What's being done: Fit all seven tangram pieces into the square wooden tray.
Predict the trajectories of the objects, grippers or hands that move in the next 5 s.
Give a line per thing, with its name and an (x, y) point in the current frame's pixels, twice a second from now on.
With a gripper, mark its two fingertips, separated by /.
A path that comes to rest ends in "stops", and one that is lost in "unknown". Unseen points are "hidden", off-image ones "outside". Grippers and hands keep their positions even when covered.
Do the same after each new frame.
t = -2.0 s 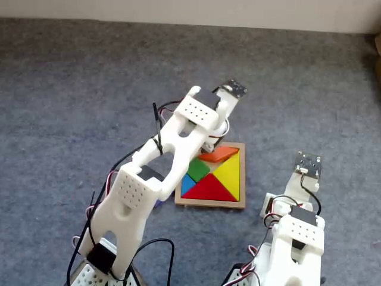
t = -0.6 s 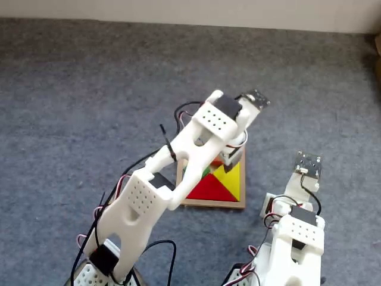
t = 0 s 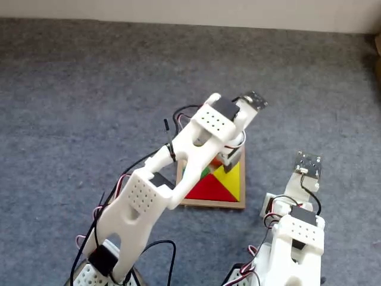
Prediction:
left gripper: (219, 162)/(227, 172) (219, 162)/(226, 170) (218, 162)/(225, 169) (216, 157)/(224, 164) (214, 151)/(223, 157) (217, 157)/(225, 164) (222, 160)/(229, 166) (221, 155)/(227, 161) (215, 156)/(221, 162) (214, 159)/(219, 166) (224, 160)/(230, 164)

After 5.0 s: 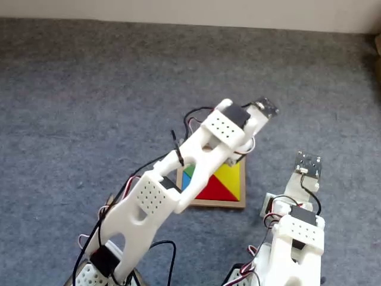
orange parallelogram piece: (220, 155) (220, 155) (220, 155) (220, 155) (220, 155) hidden hidden hidden (219, 133) (218, 135) (217, 138)
square wooden tray: (211, 174) (211, 174) (211, 174) (211, 174) (211, 174) (211, 174) (211, 173) (214, 168) (218, 160) stops
large red triangle piece: (210, 189) (210, 189) (210, 189) (210, 189) (210, 189) (210, 189) (210, 189) (210, 183) (211, 174) stops
large yellow triangle piece: (230, 175) (230, 175) (230, 175) (230, 175) (230, 175) (230, 175) (230, 174) (232, 170) (235, 166) stops
green square piece: (197, 170) (197, 170) (197, 170) (197, 170) (197, 170) (197, 170) (197, 170) (200, 162) (205, 150) stops
small light blue triangle piece: (187, 184) (187, 184) (187, 184) (187, 184) (187, 184) (187, 184) (187, 183) (189, 173) (192, 160) stops
left gripper: (224, 160)/(230, 164) (210, 132)/(216, 135) (164, 149)/(171, 151) (118, 165)/(125, 166) (91, 179)/(98, 180) (92, 188)/(99, 189) stops
right gripper: (270, 217)/(277, 219) (270, 217)/(277, 219) (261, 208)/(268, 207) (251, 198)/(258, 195) (238, 188)/(245, 184) (220, 179)/(227, 174) (215, 173)/(222, 167) (227, 155)/(234, 148) (240, 132)/(247, 126) (225, 130)/(234, 126) (211, 128)/(222, 126)

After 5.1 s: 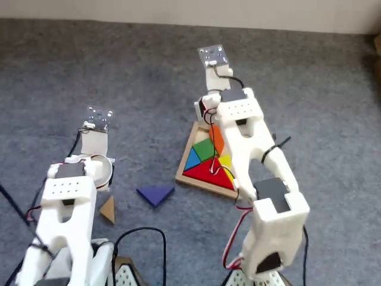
orange parallelogram piece: (217, 138) (218, 140) (219, 142) (220, 144) (224, 145) (226, 146) (224, 145) hidden hidden (226, 143) (236, 150)
square wooden tray: (218, 160) (217, 162) (216, 164) (217, 166) (220, 169) (220, 169) (220, 169) (220, 169) (220, 169) (220, 169) (221, 173)
large red triangle piece: (211, 174) (209, 176) (208, 179) (208, 180) (210, 181) (210, 181) (210, 181) (210, 181) (210, 181) (210, 181) (210, 185)
large yellow triangle piece: (235, 166) (234, 169) (232, 172) (233, 175) (235, 178) (235, 178) (235, 178) (235, 178) (235, 178) (235, 178) (237, 184)
green square piece: (205, 150) (204, 152) (203, 154) (205, 155) (212, 155) (212, 155) (212, 155) (212, 155) (212, 155) (211, 155) (214, 159)
right gripper: (208, 127)/(219, 126) (210, 133)/(221, 131) (212, 139)/(223, 136) (216, 138)/(227, 134) (224, 128)/(234, 124) (225, 135)/(235, 130) (217, 154)/(230, 147) (219, 155)/(232, 146) (223, 153)/(235, 145) (227, 151)/(238, 143) (239, 157)/(248, 149)

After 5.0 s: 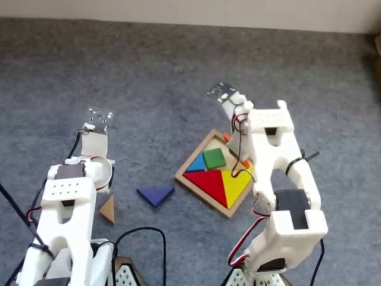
orange parallelogram piece: (236, 150) (238, 155) (236, 158) (237, 155) (237, 156) (235, 158) hidden hidden (235, 159) stops
small tan triangle piece: (108, 210) (108, 210) (108, 210) (108, 210) (108, 210) (108, 210) (108, 210) (108, 210) (108, 210) (108, 210) (105, 219)
left gripper: (92, 191)/(99, 192) (92, 192)/(99, 193) (92, 192)/(99, 193) (92, 192)/(99, 193) (92, 192)/(99, 192) (92, 191)/(99, 192) (79, 191)/(86, 190) (60, 183)/(67, 181) (73, 195)/(85, 195) (91, 209)/(105, 212) (97, 215)/(110, 219)
right gripper: (239, 157)/(248, 149) (241, 160)/(248, 151) (238, 160)/(245, 152) (242, 147)/(249, 141) (243, 148)/(250, 143) (242, 156)/(249, 150) (216, 175)/(224, 169) (208, 183)/(216, 177) (231, 185)/(240, 180) (244, 185)/(252, 182) (251, 185)/(260, 182)

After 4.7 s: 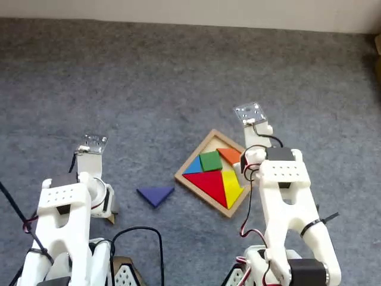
small tan triangle piece: (108, 210) (103, 225) (100, 226) (99, 226) (103, 222) (115, 202) (115, 202) (115, 202) (115, 201) hidden hidden
left gripper: (96, 213)/(111, 217) (98, 217)/(110, 220) (92, 199)/(104, 203) (69, 210)/(80, 215) (82, 225)/(91, 230) (104, 195)/(113, 198) (68, 197)/(77, 197) (33, 199)/(41, 196) (12, 200)/(19, 195) stops
right gripper: (244, 185)/(252, 182) (256, 184)/(264, 182) (262, 193)/(270, 191) (260, 201)/(268, 199) (260, 203)/(268, 201) (250, 204)/(258, 201) (201, 208)/(210, 202) (152, 212)/(161, 203) (120, 214)/(129, 201) (112, 212)/(122, 197) (111, 209)/(120, 196)

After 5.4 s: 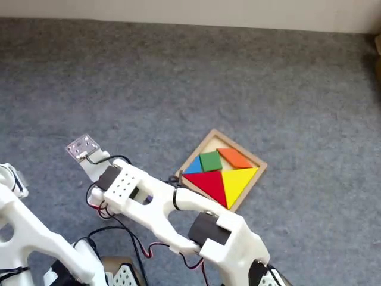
left gripper: (14, 200)/(21, 195) (14, 200)/(21, 195) (14, 200)/(21, 195) (32, 201)/(40, 197) (58, 202)/(66, 200) (75, 202)/(83, 201) stops
right gripper: (112, 206)/(119, 197) (117, 193)/(124, 184) (158, 192)/(166, 184) (209, 191)/(218, 183) (226, 185)/(235, 177) (232, 177)/(241, 169) (231, 171)/(240, 163) (229, 170)/(239, 162) (229, 163)/(239, 154) (233, 152)/(243, 144) (238, 155)/(248, 148)

